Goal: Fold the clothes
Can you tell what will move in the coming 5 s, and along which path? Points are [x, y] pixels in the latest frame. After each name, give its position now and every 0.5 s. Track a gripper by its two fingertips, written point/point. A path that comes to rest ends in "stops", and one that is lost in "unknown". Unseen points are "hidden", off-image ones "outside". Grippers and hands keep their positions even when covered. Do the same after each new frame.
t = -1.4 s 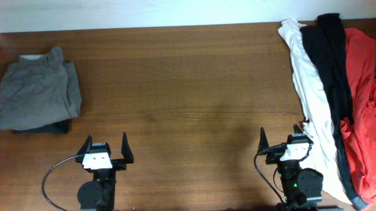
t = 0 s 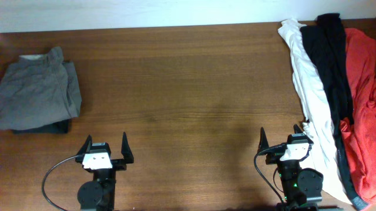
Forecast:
white T-shirt: [315, 111] [315, 111] [315, 111] [315, 111] [315, 111] [315, 113] [314, 114] [314, 114] [313, 115] [312, 115] [278, 112]
robot's left gripper: [91, 136]/[123, 134] [91, 136]/[123, 134] [91, 136]/[123, 134] [94, 137]/[126, 136] [88, 122]/[122, 121] [95, 115]/[127, 114] [96, 114]/[128, 114] [96, 114]/[128, 114] [95, 111]/[127, 111] [94, 109]/[127, 108] [94, 106]/[126, 106]
robot's right gripper: [263, 128]/[294, 125] [263, 128]/[294, 125] [263, 128]/[294, 125] [262, 130]/[293, 128] [268, 124]/[300, 123] [291, 132]/[320, 144] [286, 143]/[313, 155] [290, 143]/[301, 148] [308, 154]/[310, 155] [294, 149]/[294, 149] [214, 115]/[215, 115]

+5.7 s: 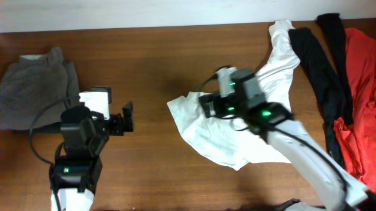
white T-shirt: [248, 114] [248, 114] [248, 114] [248, 114] [248, 114] [233, 109] [177, 88] [175, 88] [175, 88] [174, 87] [174, 85]
robot's left gripper: [98, 102]/[130, 103] [156, 116]/[179, 118] [188, 135]/[197, 134] [181, 126]/[192, 125] [186, 134]/[198, 132] [174, 112]/[174, 112] [109, 99]/[132, 88] [160, 136]/[184, 129] [173, 133]/[173, 133] [137, 88]/[137, 88] [117, 80]/[117, 80]
robot's right gripper: [197, 101]/[222, 93] [265, 105]/[294, 111] [269, 107]/[297, 115] [269, 108]/[297, 116] [269, 109]/[297, 116] [269, 109]/[297, 117] [269, 111]/[297, 118] stops

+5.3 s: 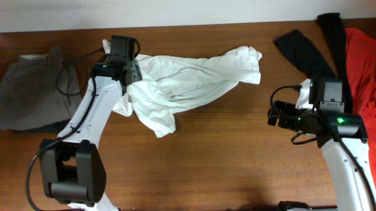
white T-shirt: [173, 84] [172, 84] [171, 84] [170, 84] [169, 90] [168, 97] [167, 103] [179, 97] [178, 97] [179, 98] [184, 100]
robot's left gripper: [108, 76]/[130, 70] [128, 105]/[141, 102] [133, 111]/[147, 107] [146, 112]/[146, 112] [131, 111]/[131, 111] [117, 114]/[117, 114] [119, 113]/[119, 113] [119, 111]/[119, 111] stops
robot's right gripper: [269, 113]/[298, 120] [268, 114]/[297, 121] [268, 114]/[297, 121] [268, 114]/[297, 121] [266, 116]/[295, 121] [225, 126]/[248, 123] [235, 88]/[235, 88] [251, 92]/[272, 92] [240, 101]/[260, 101] [247, 114]/[248, 114] [285, 102]/[285, 102]

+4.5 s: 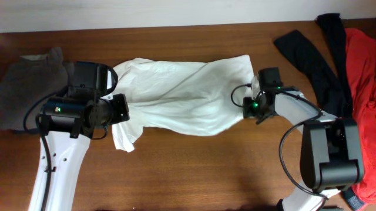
white T-shirt: [179, 98] [184, 100] [183, 102] [183, 103] [183, 103] [187, 97] [195, 81] [199, 89] [193, 71] [185, 46] [195, 64]
robot's left gripper: [118, 110]/[118, 110] [117, 109]/[117, 109] [117, 109]/[117, 109] [117, 109]/[117, 109] [117, 108]/[117, 108] [117, 106]/[117, 106] [87, 76]/[87, 76] [68, 50]/[68, 50] [75, 44]/[75, 44] outside [128, 87]/[128, 87]
robot's right gripper: [247, 114]/[248, 114] [285, 102]/[285, 102] [278, 130]/[279, 130] [253, 118]/[269, 119] [258, 116]/[265, 117] [261, 116]/[262, 116] [316, 64]/[316, 64] [355, 66]/[355, 66] [334, 55]/[334, 55] [335, 12]/[335, 12] [304, 92]/[304, 92]

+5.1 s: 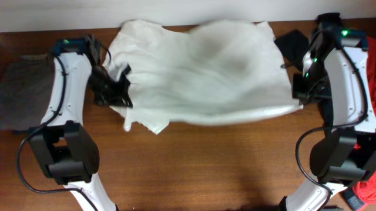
white T-shirt: [200, 74] [202, 87] stops
robot's left gripper: [132, 106]/[132, 106] [139, 143]/[139, 143] [141, 117]/[159, 115] [122, 134]/[143, 132] [146, 147]/[146, 147] [169, 119]/[169, 119] [185, 106]/[190, 106] [157, 117]/[164, 115] [154, 124]/[163, 118] stops
robot's right gripper: [301, 105]/[301, 105] [307, 135]/[307, 135] stops

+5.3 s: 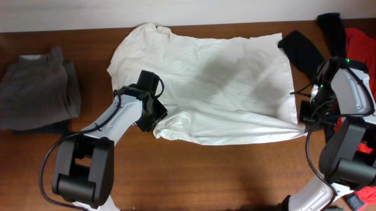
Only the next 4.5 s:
white T-shirt: [203, 88] [203, 88] [203, 87] [199, 87] [188, 93] [196, 114] [199, 101] [188, 46] [201, 71] [204, 90]
robot's left gripper: [152, 125]/[161, 117] [155, 120]/[155, 120] [148, 106]/[148, 106] [105, 99]/[105, 99] [65, 87]/[65, 87] [45, 77]/[45, 77] [89, 38]/[89, 38] [57, 12]/[57, 12] [114, 94]/[114, 94] [126, 143]/[126, 143]
robot's right gripper: [306, 132]/[306, 132] [306, 132]/[306, 132] [305, 132]/[305, 132] [306, 118]/[306, 118] [342, 97]/[342, 97] outside [325, 41]/[326, 41] [342, 35]/[342, 36] [306, 105]/[306, 105] [300, 139]/[300, 139]

